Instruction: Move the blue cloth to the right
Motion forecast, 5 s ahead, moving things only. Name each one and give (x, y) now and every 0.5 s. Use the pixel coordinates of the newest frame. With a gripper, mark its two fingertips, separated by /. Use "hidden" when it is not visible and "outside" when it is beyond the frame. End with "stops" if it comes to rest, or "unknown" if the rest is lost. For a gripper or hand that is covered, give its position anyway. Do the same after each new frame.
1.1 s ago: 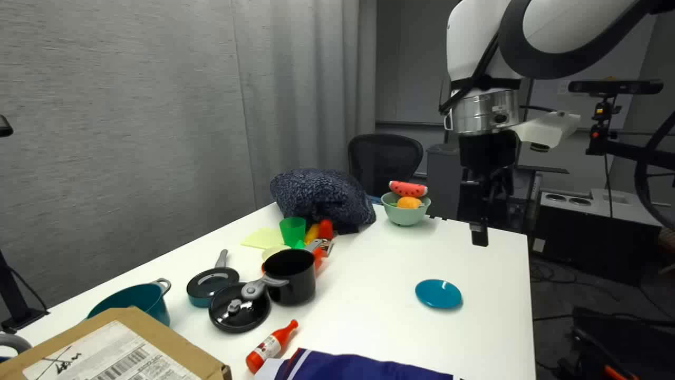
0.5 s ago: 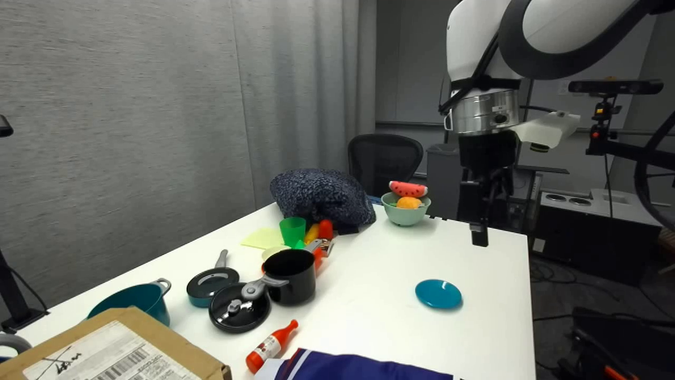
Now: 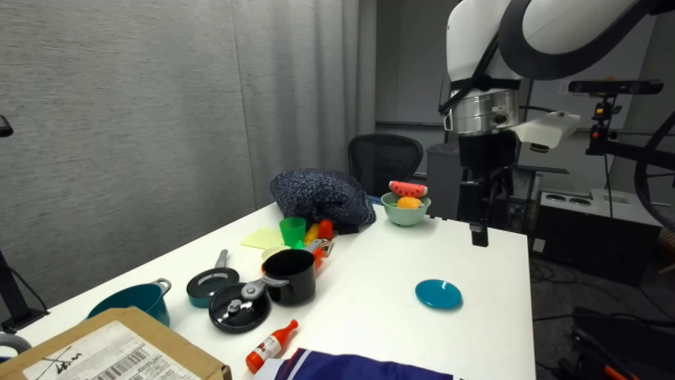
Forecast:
blue cloth with white edge: (356, 377) (356, 377) (356, 377) (356, 377) (356, 377) (356, 377) (349, 378) (355, 373) (376, 364) (386, 359) (396, 354)
gripper: (501, 223)/(482, 244) (475, 226)/(458, 246) (414, 291)/(398, 324) (404, 296)/(386, 329) (391, 298)/(367, 330) (377, 349)/outside outside outside (396, 340)/(395, 342) (423, 315)/(422, 317) (423, 301)/(407, 316)

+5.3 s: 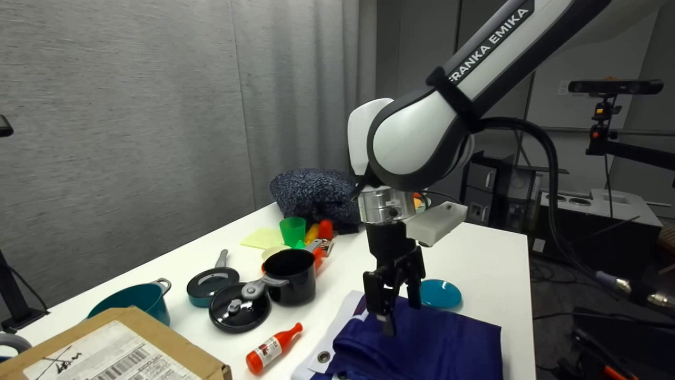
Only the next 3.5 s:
blue cloth with white edge: (402, 351) (402, 351) (401, 350) (400, 345) (400, 339) (403, 332) stops
gripper: (416, 307)/(393, 331) (414, 333)/(402, 351) (416, 345)/(416, 346) (409, 348)/(409, 348) (407, 339)/(407, 339) (415, 321)/(414, 321) (409, 309)/(409, 309) (360, 300)/(359, 300)

